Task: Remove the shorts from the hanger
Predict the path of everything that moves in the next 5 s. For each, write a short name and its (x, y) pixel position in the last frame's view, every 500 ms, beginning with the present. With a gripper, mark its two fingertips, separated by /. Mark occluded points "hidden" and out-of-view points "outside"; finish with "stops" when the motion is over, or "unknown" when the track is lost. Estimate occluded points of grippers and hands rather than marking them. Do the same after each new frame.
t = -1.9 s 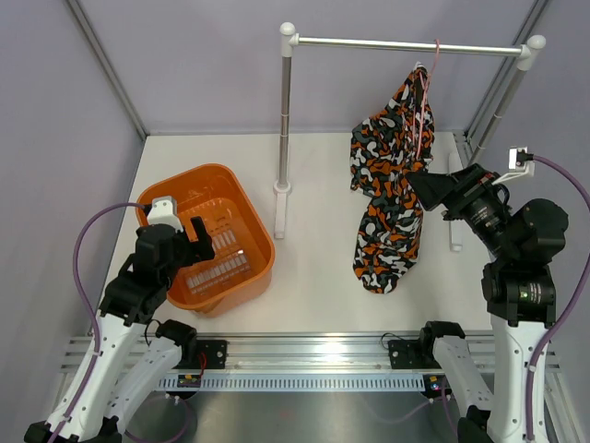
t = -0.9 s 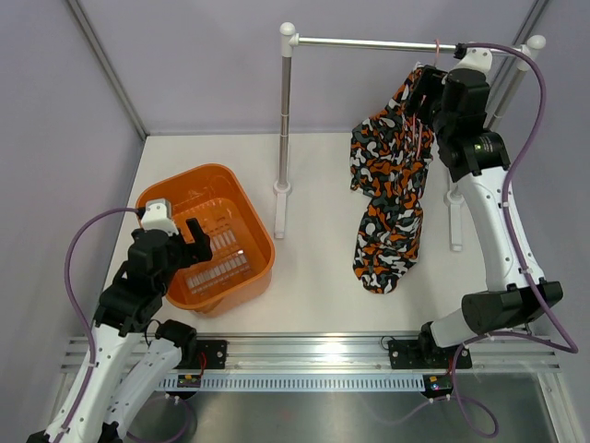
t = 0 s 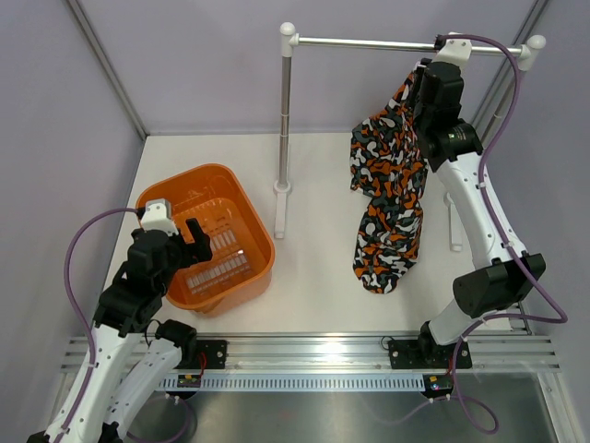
orange camouflage shorts: (391, 185) (388, 183) (383, 192) (376, 253) (371, 280) (369, 285) (368, 287) (364, 285) (361, 298) (361, 303) (358, 313)
pink wire hanger: (422, 106) (421, 104) (420, 107) (405, 168) (385, 212) (382, 214) (376, 215) (368, 214) (363, 216) (362, 205) (369, 193)
robot's left gripper: (173, 243)/(207, 236) (172, 243)/(207, 236) (173, 243)/(208, 236) (203, 224)/(235, 225) (292, 187)/(327, 199) (321, 181)/(352, 189) (327, 186)/(346, 191) (325, 173)/(325, 173) (306, 161)/(306, 161) (316, 183)/(316, 183) (336, 223)/(336, 223)
robot's right gripper: (423, 85)/(434, 87) (428, 82)/(428, 82) (426, 82)/(426, 82) (407, 145)/(407, 145) (379, 189)/(379, 189) (372, 193)/(372, 193) (367, 190)/(367, 190) (363, 192)/(363, 192) (361, 197)/(361, 197) (369, 187)/(369, 187) (369, 153)/(369, 153)

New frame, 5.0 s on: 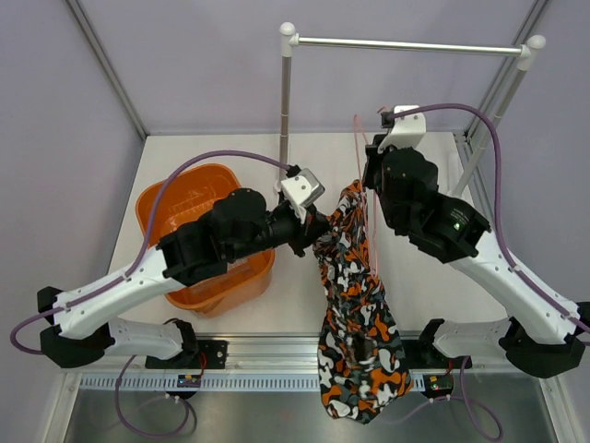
orange camouflage shorts: (358, 314) (256, 190) (167, 190) (179, 187) (193, 198) (207, 219) (214, 230) stops
pink wire hanger: (370, 192) (387, 171) (391, 173) (392, 174) (391, 177) (387, 183) (384, 189) (380, 190) (394, 154) (407, 118) (418, 106)
robot's left gripper: (333, 221)/(334, 221) (203, 68)/(204, 68) (39, 27)/(40, 27) (64, 3)/(64, 3) (78, 36)/(78, 36) (195, 193)/(195, 193) (209, 246)/(216, 239) (200, 239)/(227, 222) (190, 215)/(222, 208) (184, 216)/(218, 213) (186, 219)/(220, 216)
robot's right gripper: (372, 150)/(372, 150) (395, 131)/(395, 131) (399, 137)/(399, 137) (397, 136)/(397, 136) (396, 135)/(396, 135) (385, 146)/(385, 146) (383, 152)/(383, 152) (377, 154)/(377, 154) (393, 123)/(393, 123) (411, 87)/(411, 87) (424, 76)/(424, 76)

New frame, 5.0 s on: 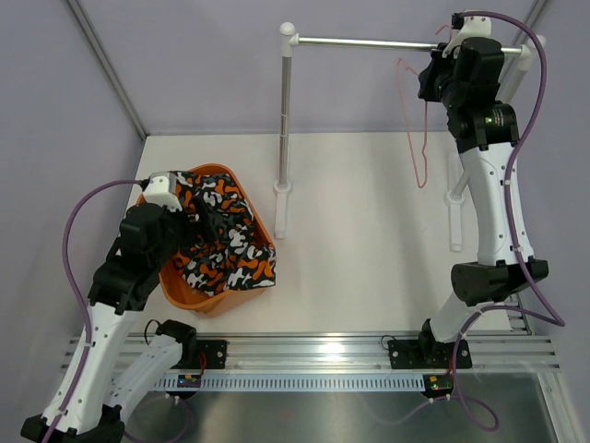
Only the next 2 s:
pink wire hanger: (419, 106) (422, 113) (422, 117) (431, 113) (428, 112)
robot's right gripper: (424, 76)/(424, 76) (429, 86)/(429, 86) (427, 90)/(428, 90) (418, 98)/(438, 103) (432, 131)/(469, 143)

